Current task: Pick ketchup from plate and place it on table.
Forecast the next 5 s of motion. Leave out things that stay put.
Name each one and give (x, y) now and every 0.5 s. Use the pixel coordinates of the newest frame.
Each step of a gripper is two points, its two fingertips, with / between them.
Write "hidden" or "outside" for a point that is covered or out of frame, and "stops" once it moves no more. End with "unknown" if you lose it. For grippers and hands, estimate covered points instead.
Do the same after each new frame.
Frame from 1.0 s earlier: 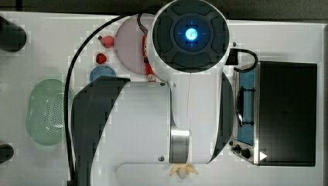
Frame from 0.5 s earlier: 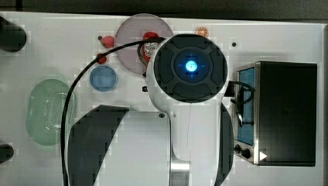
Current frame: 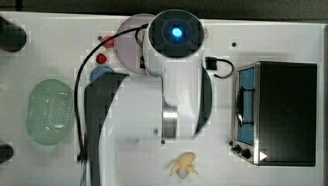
red ketchup bottle: hidden (151, 55) hidden hidden hidden hidden hidden (155, 67) hidden hidden (169, 120)
gripper: (176, 92)/(154, 70) (172, 85)/(150, 73) (169, 72)/(147, 67) (166, 60)/(145, 57) (165, 57)/(145, 55) (160, 51)/(146, 50) (161, 56)/(146, 55) (172, 55)/(153, 51) (182, 81)/(164, 72) (178, 108)/(164, 99) (182, 116)/(167, 105)

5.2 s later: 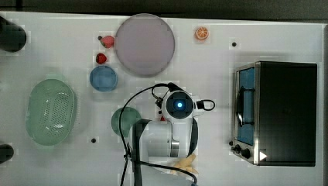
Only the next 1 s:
gripper: (182, 118)/(165, 105) (187, 106)/(166, 92) (195, 87)/(171, 65)

